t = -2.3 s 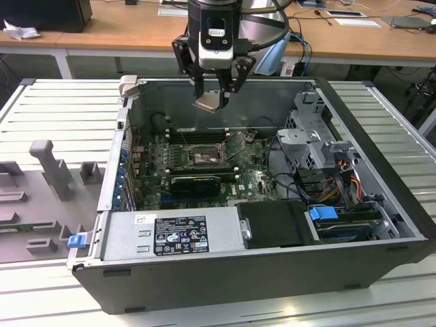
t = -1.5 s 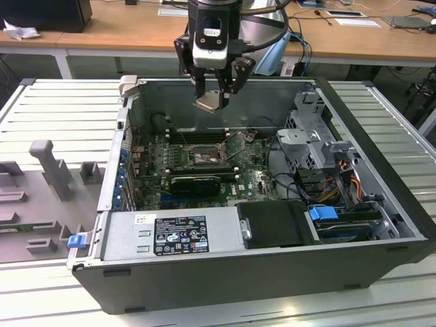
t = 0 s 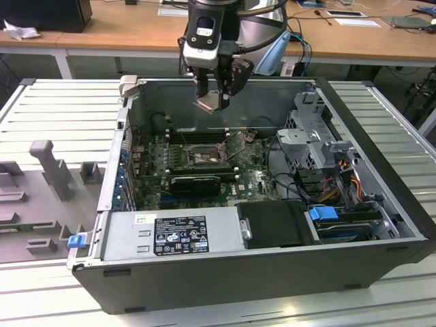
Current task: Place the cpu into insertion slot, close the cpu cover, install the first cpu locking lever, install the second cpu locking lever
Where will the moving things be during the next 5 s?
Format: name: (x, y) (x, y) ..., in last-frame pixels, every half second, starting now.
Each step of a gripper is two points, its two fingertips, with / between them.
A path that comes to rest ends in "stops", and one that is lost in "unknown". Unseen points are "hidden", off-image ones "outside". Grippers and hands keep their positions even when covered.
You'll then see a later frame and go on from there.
square silver CPU: (210, 103) (210, 103) (210, 103) (211, 104) (211, 104) (212, 105) (212, 107) (212, 109) (213, 110) (213, 112) (213, 115)
gripper: (222, 109)/(204, 98) (222, 109)/(205, 98) (222, 109)/(206, 98) (222, 111)/(207, 99) (221, 112)/(209, 99) (221, 113)/(211, 100) (220, 115)/(212, 101) (220, 117)/(213, 103) (219, 119)/(214, 105) (218, 121)/(214, 106) (216, 124)/(213, 109)

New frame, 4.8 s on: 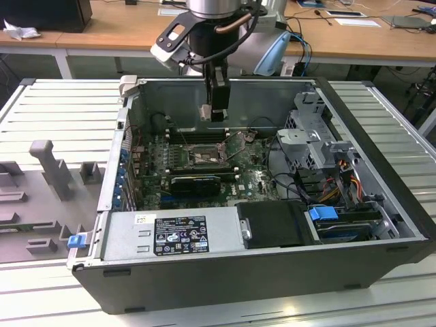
square silver CPU: (213, 113) (213, 118) (212, 122) (211, 127) (211, 132) (210, 137) (209, 141) (208, 146) (207, 149) (206, 151) (205, 152)
gripper: (217, 122)/(213, 107) (216, 127)/(212, 112) (215, 132)/(212, 118) (214, 136)/(211, 122) (214, 140)/(211, 126) (213, 146)/(210, 132) (212, 150)/(210, 136) (211, 156)/(209, 141) (209, 158)/(207, 144) stops

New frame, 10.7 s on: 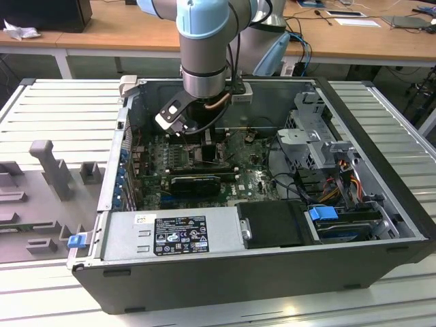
gripper: (207, 164)/(206, 150) (208, 165)/(206, 149) (208, 164)/(206, 148) (208, 164)/(206, 148) (208, 162)/(206, 146) (208, 157)/(207, 150) (207, 153)/(207, 151) (207, 150)/(207, 149) (208, 148)/(208, 148) (216, 148)/(216, 148) (217, 145)/(217, 145)

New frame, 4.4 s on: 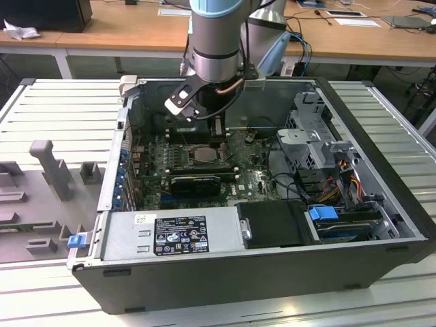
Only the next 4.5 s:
gripper: (215, 148)/(215, 148) (217, 146)/(217, 146) (217, 143)/(217, 142) (218, 141)/(218, 141) (218, 139)/(218, 139) (218, 138)/(218, 138) (222, 138)/(222, 138) (224, 138)/(224, 138) stops

